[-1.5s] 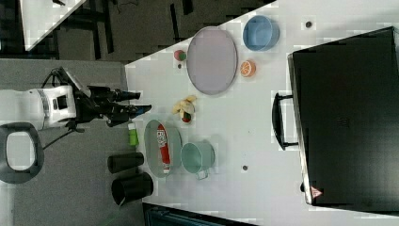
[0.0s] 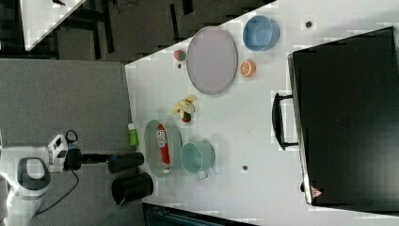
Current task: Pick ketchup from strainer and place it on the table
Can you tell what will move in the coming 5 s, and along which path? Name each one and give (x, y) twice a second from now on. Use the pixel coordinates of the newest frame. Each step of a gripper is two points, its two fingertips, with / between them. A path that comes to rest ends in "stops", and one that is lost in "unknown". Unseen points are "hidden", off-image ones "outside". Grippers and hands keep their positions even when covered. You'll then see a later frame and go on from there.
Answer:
red ketchup bottle: (163, 146) (163, 146) (163, 146) (162, 146) (149, 144) (134, 143) (136, 128) (166, 107) (196, 85) (218, 97) (225, 109)
black robot gripper: (116, 157)/(127, 158) (128, 154)/(138, 153) (146, 152)/(154, 151) (159, 150)/(168, 149) (148, 149)/(157, 148) (136, 148)/(145, 147) (138, 136)/(147, 135) (168, 117)/(178, 117) (197, 97)/(209, 98) (218, 107)/(230, 107) (213, 106)/(228, 111)

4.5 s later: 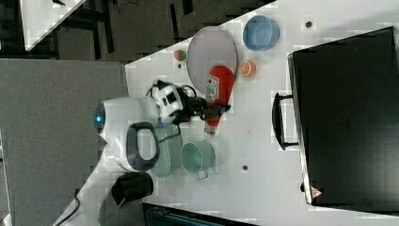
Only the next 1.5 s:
red ketchup bottle: (218, 97) (224, 109) (231, 121) (236, 131)
black robot gripper: (218, 107)/(230, 107) (213, 106)/(228, 110) (209, 106)/(225, 113) (204, 106)/(223, 116)

